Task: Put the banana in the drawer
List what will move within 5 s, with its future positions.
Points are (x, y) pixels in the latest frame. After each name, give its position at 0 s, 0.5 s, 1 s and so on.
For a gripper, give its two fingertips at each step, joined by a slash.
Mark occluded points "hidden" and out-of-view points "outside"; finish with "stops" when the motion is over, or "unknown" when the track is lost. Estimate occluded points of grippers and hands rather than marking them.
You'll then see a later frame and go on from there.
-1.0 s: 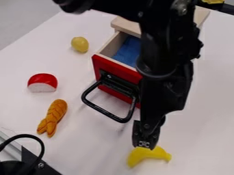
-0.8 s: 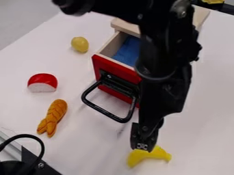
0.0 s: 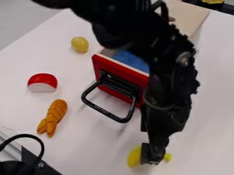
yellow toy banana: (148, 156) (148, 156) (148, 154) (152, 147) (159, 117) (154, 70) (135, 41) (133, 45) (133, 55) (134, 63) (135, 65)
black robot gripper: (150, 163)/(155, 144) (148, 172)/(154, 150) (149, 164)/(152, 153) (154, 156)/(156, 145) (160, 126)/(162, 115) (156, 77)/(157, 67) (136, 47)/(138, 38) (134, 51)/(137, 42) (134, 62)/(137, 53) (135, 68)/(139, 55) (136, 68)/(141, 51)

